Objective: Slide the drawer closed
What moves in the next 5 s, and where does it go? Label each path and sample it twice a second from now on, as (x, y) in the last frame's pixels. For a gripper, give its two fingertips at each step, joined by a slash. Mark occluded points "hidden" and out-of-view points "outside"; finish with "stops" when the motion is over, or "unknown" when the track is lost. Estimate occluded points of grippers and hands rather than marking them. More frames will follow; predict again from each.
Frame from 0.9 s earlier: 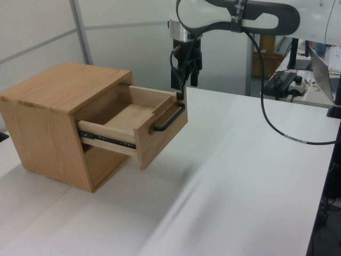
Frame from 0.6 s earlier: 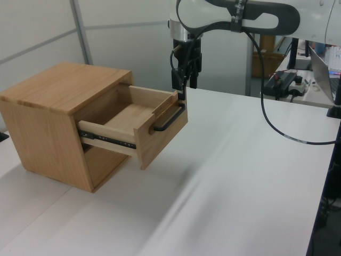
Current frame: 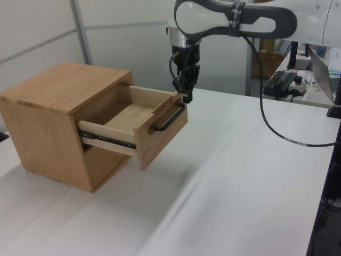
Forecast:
wooden drawer with black handle: (136, 121) (136, 121) (135, 121) (116, 115) (98, 111) (86, 108) stops
gripper: (189, 100)/(187, 102) (187, 115)/(187, 115) (183, 125)/(183, 125) (159, 118)/(159, 118) (130, 116)/(130, 116) (117, 114)/(117, 114) (125, 110)/(125, 110) (161, 104)/(161, 105) (189, 95)/(186, 97) (195, 89)/(185, 100) (197, 86)/(183, 100)

